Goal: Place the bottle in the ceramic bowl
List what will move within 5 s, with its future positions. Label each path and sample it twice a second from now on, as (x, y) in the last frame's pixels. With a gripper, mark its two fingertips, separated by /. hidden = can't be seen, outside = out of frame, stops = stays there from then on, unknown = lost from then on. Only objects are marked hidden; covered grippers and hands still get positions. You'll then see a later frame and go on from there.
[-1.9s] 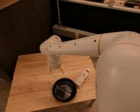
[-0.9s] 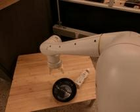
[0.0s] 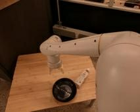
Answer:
white labeled bottle: (82, 78) (82, 78) (82, 78) (82, 78) (82, 78) (82, 78) (82, 78) (82, 77) (82, 75) (82, 73) (79, 72)
robot's right gripper: (50, 73)/(63, 72) (54, 71)/(68, 71) (72, 70)/(85, 73) (84, 70)/(96, 76) (81, 69)/(92, 75) (79, 70)/(89, 76) (77, 71)/(87, 77) (77, 72)/(86, 78) (80, 76)/(83, 77) (83, 74)/(84, 75) (81, 69)/(82, 70)

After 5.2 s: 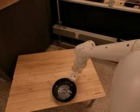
white labeled bottle: (76, 72) (70, 77) (70, 78) (68, 81) (64, 86) (64, 90) stops
robot's right gripper: (77, 69)/(78, 70) (71, 73)/(72, 74) (68, 74)/(75, 76) (63, 74)/(78, 77) (57, 78)/(72, 79) stops

